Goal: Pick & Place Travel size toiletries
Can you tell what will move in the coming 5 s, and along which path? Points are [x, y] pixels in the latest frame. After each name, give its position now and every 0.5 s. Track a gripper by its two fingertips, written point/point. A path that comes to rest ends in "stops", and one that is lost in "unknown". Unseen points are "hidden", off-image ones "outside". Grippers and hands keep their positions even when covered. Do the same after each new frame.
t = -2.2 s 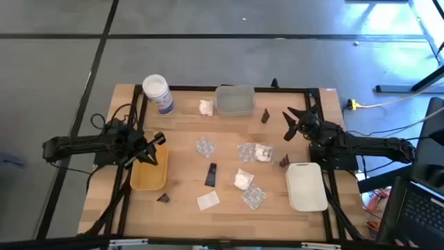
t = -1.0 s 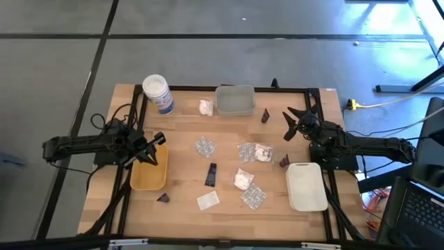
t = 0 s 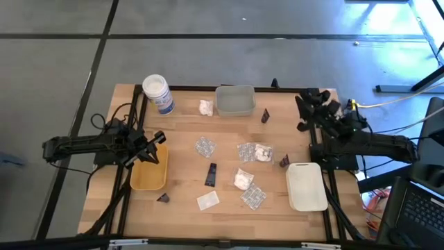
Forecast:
robot's right gripper: [294, 96]/[298, 91] [277, 94]/[282, 89] [271, 103]/[276, 100] [266, 109]/[271, 107] [265, 111]/[270, 108] [266, 113]/[270, 110] [266, 115]/[269, 113] stops

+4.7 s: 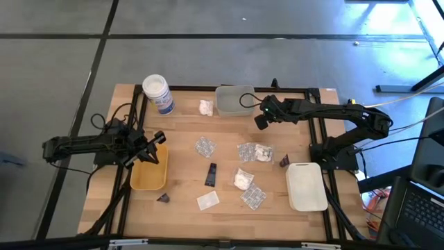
dark toiletry tube: hidden [265, 115] [261, 121] [258, 134] [259, 151] [265, 173] [278, 188] [292, 196] [307, 203] [305, 198] [302, 201]
robot's right gripper: [268, 114]/[268, 114] [267, 114]/[267, 114] [266, 116]/[266, 116] [265, 132]/[265, 131] [267, 150]/[267, 150] [273, 171]/[273, 171] [286, 199]/[286, 199] [307, 200]/[307, 200] [311, 200]/[311, 200] [310, 197]/[310, 197] [307, 201]/[307, 201]

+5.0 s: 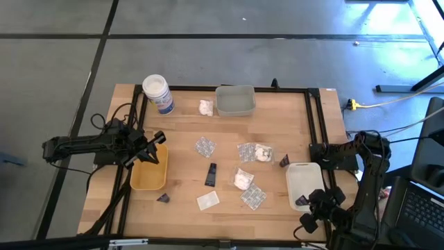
robot's right gripper: [307, 201]/[307, 201] [304, 204]/[304, 204] [303, 205]/[303, 205] [303, 206]/[304, 205] [301, 204]/[304, 202] [294, 190]/[299, 186] [281, 162]/[286, 159] [271, 136]/[276, 133] [269, 132]/[274, 130] [270, 141]/[275, 139] [273, 147]/[278, 145]

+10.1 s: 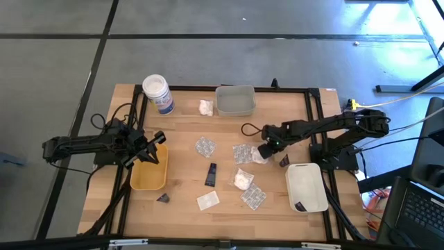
bag of cotton balls: [260, 155] [256, 155] [252, 145] [248, 136] [245, 128] [245, 127] [244, 127] [244, 127] [244, 127] [244, 128] [230, 136]
silver blister pack: [242, 154] [241, 155] [235, 152] [229, 149] [224, 147] stops
robot's right gripper: [270, 150]/[270, 150] [258, 142]/[258, 142] [246, 124]/[246, 124] [243, 113]/[243, 113] [241, 130]/[244, 126] [244, 141]/[246, 131] [245, 139]/[248, 130] [244, 137]/[246, 130] [244, 137]/[245, 134] [245, 136]/[245, 136] [233, 135]/[233, 134]

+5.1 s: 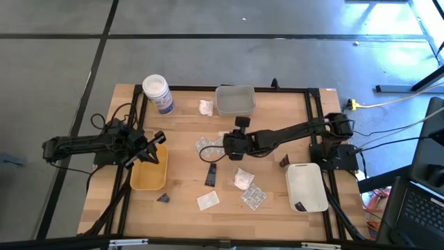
bag of cotton balls: [228, 138] [223, 116] hidden hidden hidden hidden hidden [237, 106] stops
robot's right gripper: [231, 132]/[231, 132] [227, 108]/[227, 108] [235, 90]/[235, 90] [236, 92]/[236, 92] [234, 103]/[234, 103] [234, 106]/[235, 103] [234, 107]/[237, 99] [238, 100]/[241, 94] [240, 108]/[241, 106] [243, 129]/[243, 129] [241, 145]/[241, 144]

